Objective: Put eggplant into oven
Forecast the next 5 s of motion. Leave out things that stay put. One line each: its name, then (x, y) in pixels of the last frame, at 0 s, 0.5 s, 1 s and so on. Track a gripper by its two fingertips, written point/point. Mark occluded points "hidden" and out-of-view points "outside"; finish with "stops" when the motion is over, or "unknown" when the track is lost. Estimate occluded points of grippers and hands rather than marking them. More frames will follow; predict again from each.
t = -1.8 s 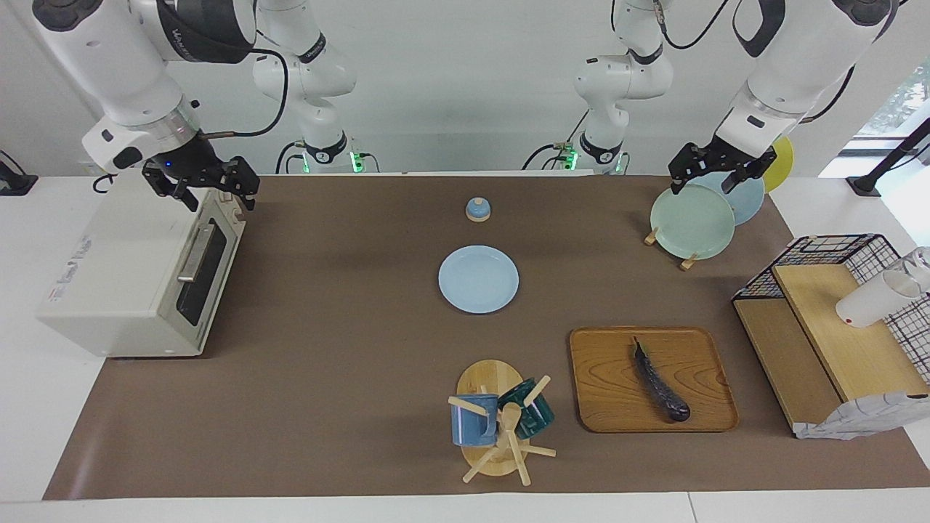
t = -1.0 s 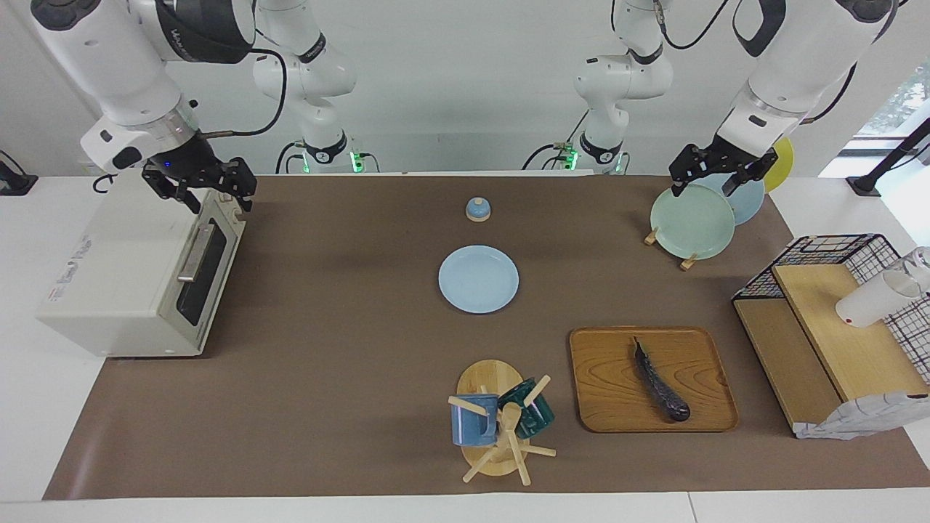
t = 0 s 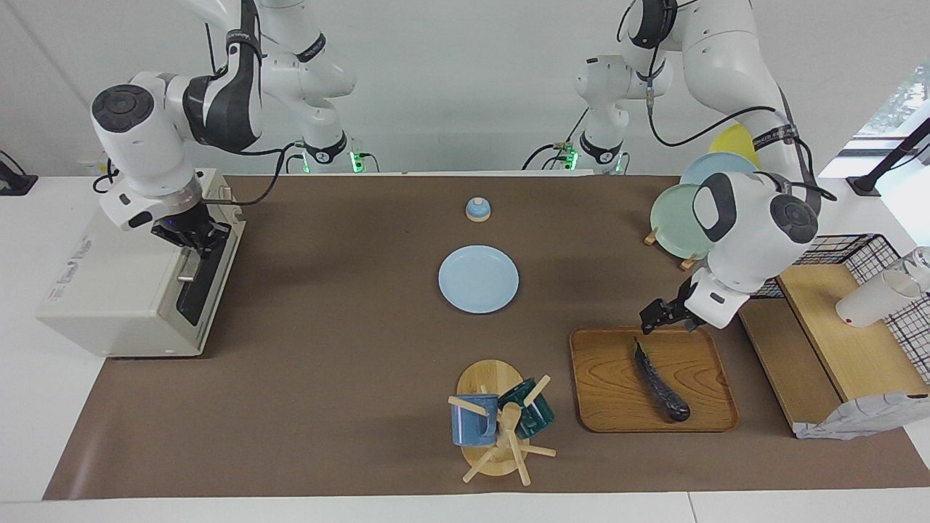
dark purple eggplant: (661, 385) (661, 385) (661, 385) (664, 387) (659, 357) (566, 306) (496, 285) (487, 284) (480, 282) stops
oven door with glass window: (208, 273) (208, 273) (219, 277) (237, 285) (247, 291) stops
robot's left gripper: (647, 332)/(687, 329) (629, 368)/(666, 362) (625, 370)/(660, 364) (638, 371)/(649, 369) (643, 349)/(653, 346) (531, 277)/(542, 276) (477, 272)/(487, 271) (472, 272)/(482, 272) (520, 271)/(560, 269) (658, 260)/(701, 258) (669, 220)/(713, 220)
robot's right gripper: (204, 256)/(205, 256) (196, 253)/(196, 254) (238, 261)/(238, 261) (279, 282)/(279, 282) (291, 293)/(291, 293) (296, 295)/(296, 295) (312, 285)/(312, 285) (337, 282)/(342, 282) (335, 275)/(347, 273) (430, 250)/(443, 248) (506, 262)/(519, 260)

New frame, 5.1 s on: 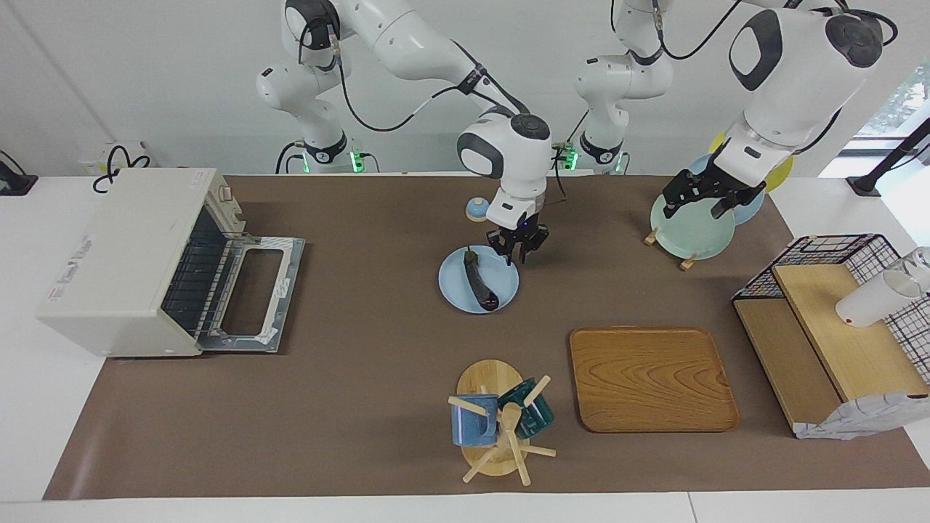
dark purple eggplant: (478, 282) (474, 280) (452, 273) (352, 261) (242, 269) (196, 277) (192, 273) stops
light blue plate: (478, 279) (475, 277) (457, 269) (362, 260) (253, 268) (209, 276) (206, 272) stops
robot's right gripper: (508, 265)/(521, 263) (508, 269)/(519, 267) (498, 265)/(500, 265) (410, 261)/(412, 261) (291, 264)/(293, 264) (243, 270)/(244, 270) (252, 265)/(253, 265) (238, 261)/(253, 260) (289, 270)/(290, 270) (299, 290)/(299, 290) (296, 294)/(296, 294)

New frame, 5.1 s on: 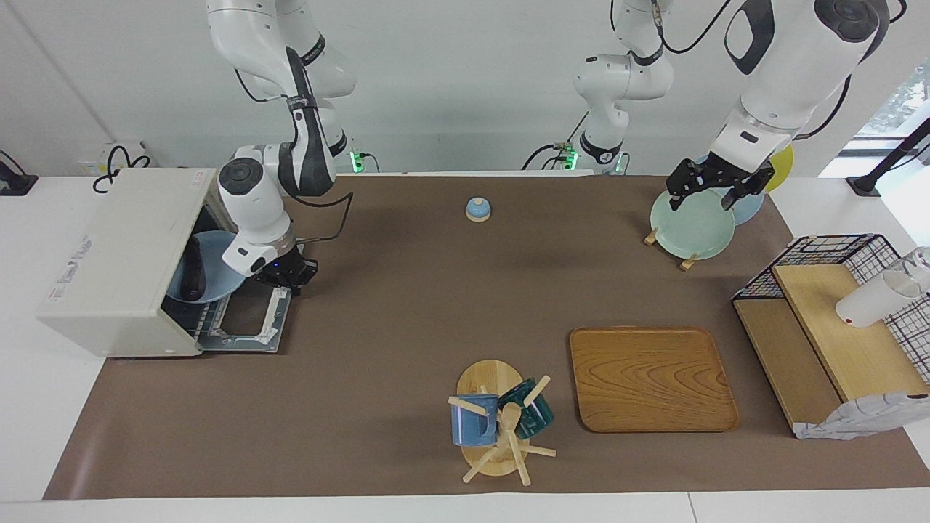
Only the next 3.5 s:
light blue plate: (209, 267) (202, 266) (187, 264) (180, 264) stops
oven door with glass window: (251, 293) (247, 291) (230, 280) (219, 277) (208, 273) stops
robot's right gripper: (296, 294)/(296, 294) (292, 289)/(293, 289) (264, 275)/(264, 275) (213, 258)/(214, 258) (200, 232)/(208, 231) (200, 213)/(249, 207) (214, 208)/(266, 202) (205, 210)/(257, 207)

